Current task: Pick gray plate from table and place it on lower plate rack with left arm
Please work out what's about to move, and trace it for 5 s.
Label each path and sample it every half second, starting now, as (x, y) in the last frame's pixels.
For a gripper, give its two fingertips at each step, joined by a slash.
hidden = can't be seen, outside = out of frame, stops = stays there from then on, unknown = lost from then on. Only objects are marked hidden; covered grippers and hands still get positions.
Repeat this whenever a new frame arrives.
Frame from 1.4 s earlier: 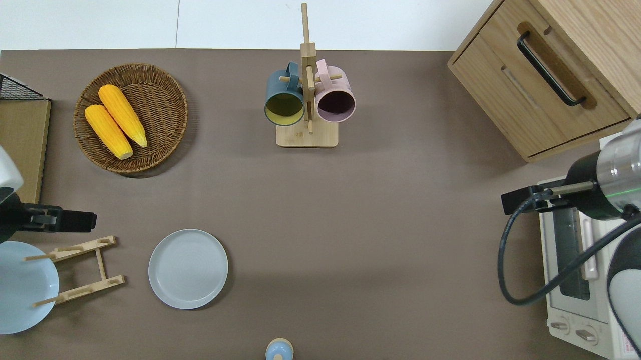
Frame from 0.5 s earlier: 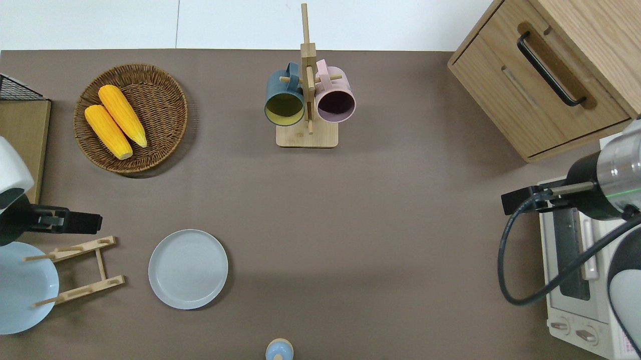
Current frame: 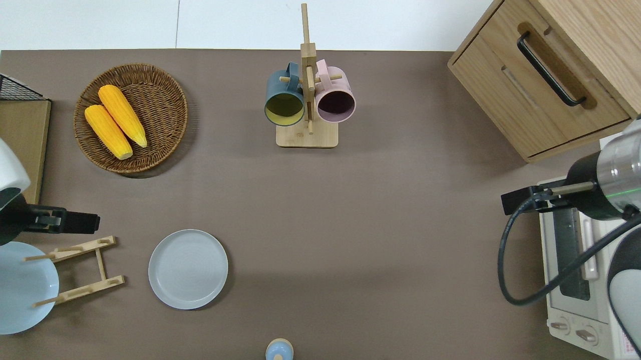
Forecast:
left gripper: (99, 219)/(96, 228) (115, 227)/(113, 235) (131, 235)/(130, 242) (146, 242)/(145, 248) (154, 249)/(153, 254) (162, 256)/(161, 260) (169, 260)/(168, 264) (175, 261)/(175, 264) (176, 263)/(179, 263) (174, 264)/(177, 263) (171, 265)/(173, 265)

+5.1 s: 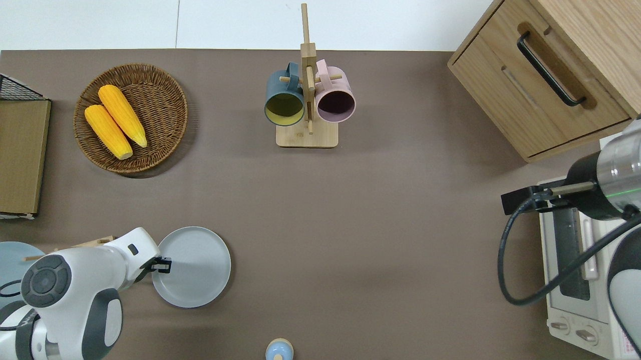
gray plate: (191, 267) (178, 275) (165, 284) (143, 286) (112, 283) (81, 280) (53, 277) (40, 275) (36, 273) (32, 271) (33, 268)
left gripper: (170, 266)/(171, 266) (149, 274)/(150, 274) (127, 283)/(129, 283) (99, 286)/(101, 286) (77, 285)/(79, 285) (60, 281)/(61, 283) (40, 275)/(41, 277) (30, 271)/(31, 273) (26, 269)/(28, 271) (22, 266)/(24, 268) (30, 263)/(31, 265)

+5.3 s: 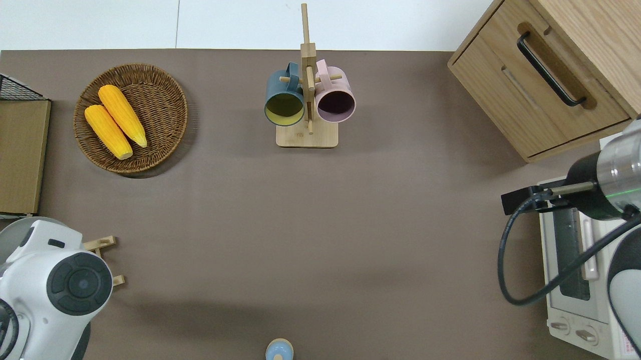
gray plate: (34, 268) (54, 259) (54, 259) (53, 262) (56, 265) (62, 267) (68, 270) stops
left gripper: (31, 263)/(32, 265) (56, 256)/(56, 259) (58, 257)/(57, 260) (57, 260)/(56, 263) (60, 261)/(58, 265) (68, 259)/(64, 264) (76, 257)/(70, 263) (91, 240)/(84, 246) (108, 221)/(100, 227) (126, 206)/(117, 213) (147, 209)/(141, 217)

